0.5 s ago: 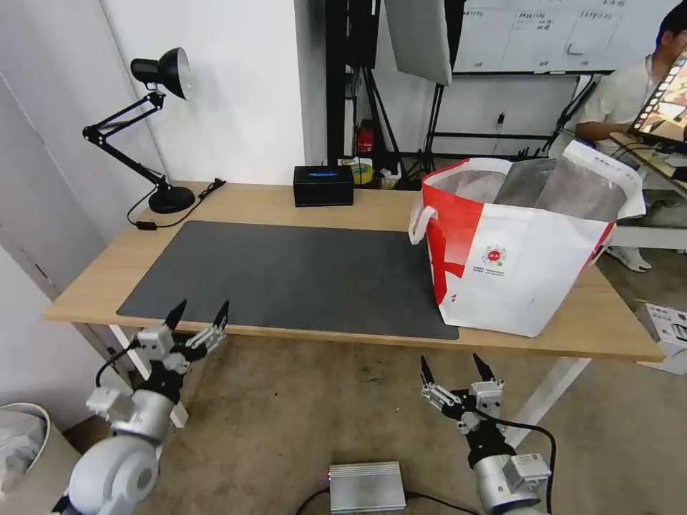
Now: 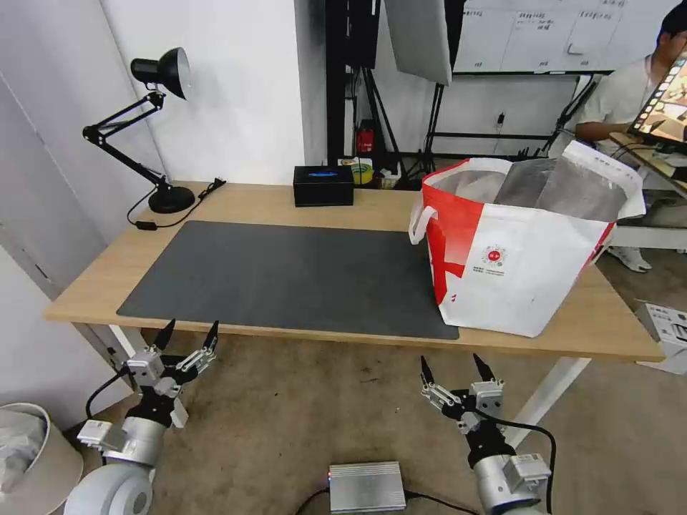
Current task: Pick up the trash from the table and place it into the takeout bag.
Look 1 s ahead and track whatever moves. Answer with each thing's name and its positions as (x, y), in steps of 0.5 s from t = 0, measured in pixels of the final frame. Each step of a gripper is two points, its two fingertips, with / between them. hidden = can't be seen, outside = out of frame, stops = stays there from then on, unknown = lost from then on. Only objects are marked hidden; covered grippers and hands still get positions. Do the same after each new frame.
robot's left gripper: (173, 322)/(218, 323) (170, 334)/(215, 336) (171, 338)/(216, 340)

